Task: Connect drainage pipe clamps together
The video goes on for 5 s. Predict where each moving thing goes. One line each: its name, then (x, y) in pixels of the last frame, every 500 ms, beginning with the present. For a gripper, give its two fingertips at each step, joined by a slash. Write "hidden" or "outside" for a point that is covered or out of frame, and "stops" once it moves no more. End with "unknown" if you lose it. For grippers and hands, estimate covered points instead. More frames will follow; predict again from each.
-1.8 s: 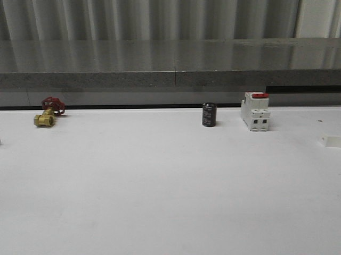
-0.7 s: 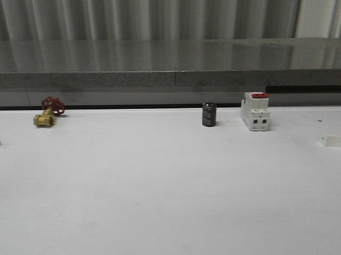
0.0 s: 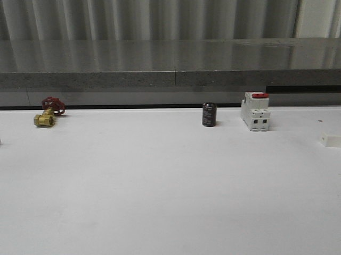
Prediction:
white half-ring pipe clamp: hidden hidden hidden hidden hidden (1, 140) (20, 145) (53, 152) (86, 160) (98, 163) (99, 164)
robot's left gripper: outside outside outside outside outside outside outside outside (53, 174)/(64, 173) (64, 166)/(93, 162) (54, 94)/(57, 94)

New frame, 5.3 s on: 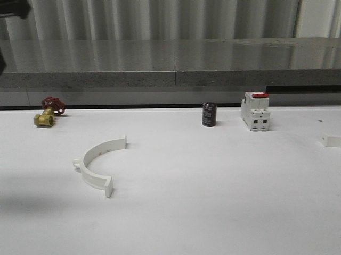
white half-ring pipe clamp: (332, 140) (332, 140) (332, 140) (332, 140) (332, 140) (332, 140) (332, 140) (326, 137) (309, 129) (292, 121) (241, 128)
robot's right gripper: outside outside outside outside outside outside outside outside outside (327, 123)/outside (256, 131)/(272, 133)

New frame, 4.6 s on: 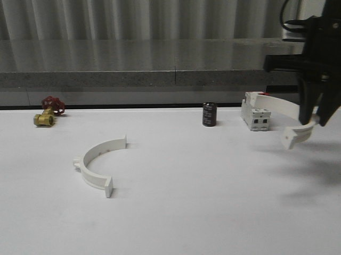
white half-ring pipe clamp: (289, 119) (229, 130) (168, 141) (145, 164) (142, 165) (139, 167) stops
robot's right gripper: (310, 126)/(325, 127) (248, 126)/(263, 129) (184, 141)/(197, 142) (161, 164)/(174, 165) (158, 167)/(170, 168) (149, 163)/(173, 166) (162, 118)/(173, 117) (243, 98)/(243, 98) outside outside outside

